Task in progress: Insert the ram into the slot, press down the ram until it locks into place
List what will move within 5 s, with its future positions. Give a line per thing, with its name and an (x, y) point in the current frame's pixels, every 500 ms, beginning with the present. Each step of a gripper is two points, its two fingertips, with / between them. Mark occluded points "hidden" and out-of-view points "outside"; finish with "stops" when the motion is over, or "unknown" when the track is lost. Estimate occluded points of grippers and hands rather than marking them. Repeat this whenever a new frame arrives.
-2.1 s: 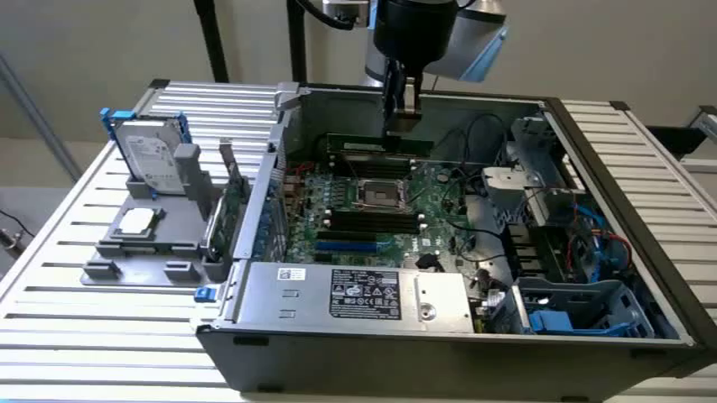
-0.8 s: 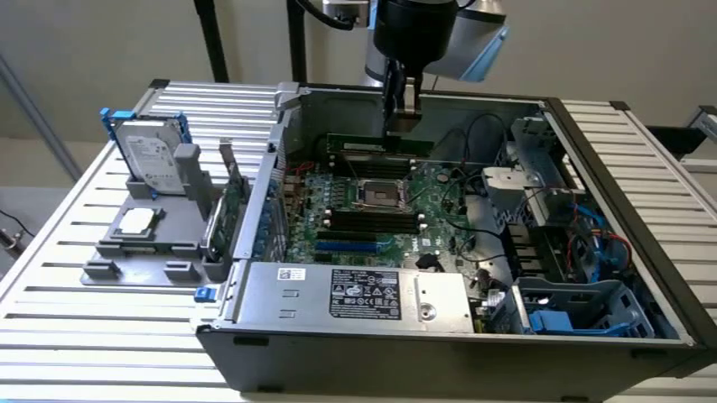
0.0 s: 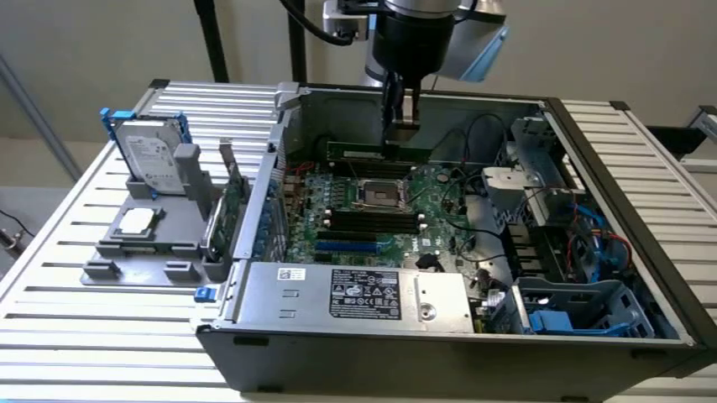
green RAM stick: (379, 154) (379, 160) (380, 165) (381, 170) (381, 176) (381, 181) (380, 187) (379, 192) (378, 196) (376, 200) (375, 205)
gripper: (387, 153)/(387, 155) (386, 159)/(387, 160) (388, 164)/(388, 166) (389, 170)/(389, 171) (388, 175)/(388, 177) (387, 181)/(387, 183) (386, 186)/(386, 188) (385, 191)/(386, 193) (384, 196)/(384, 198) (383, 201)/(383, 202) (381, 205)/(382, 207)

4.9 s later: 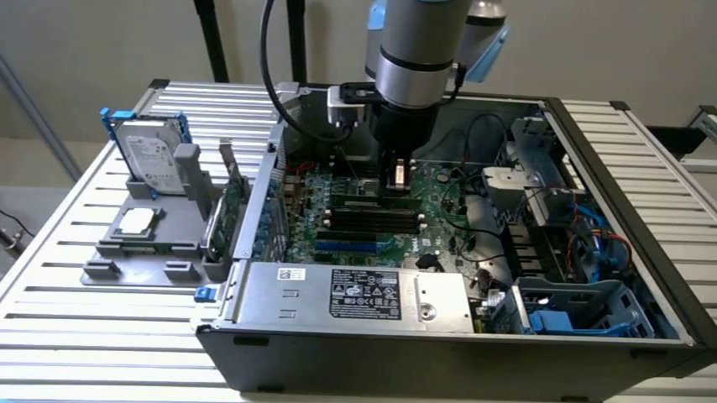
green RAM stick: (375, 204) (375, 208) (374, 212) (374, 212) (375, 213) stops
gripper: (382, 204)/(382, 206) (381, 209)/(381, 210) (380, 212)/(380, 214) (380, 213)/(380, 214) (380, 213)/(380, 215) (381, 215)/(381, 217) stops

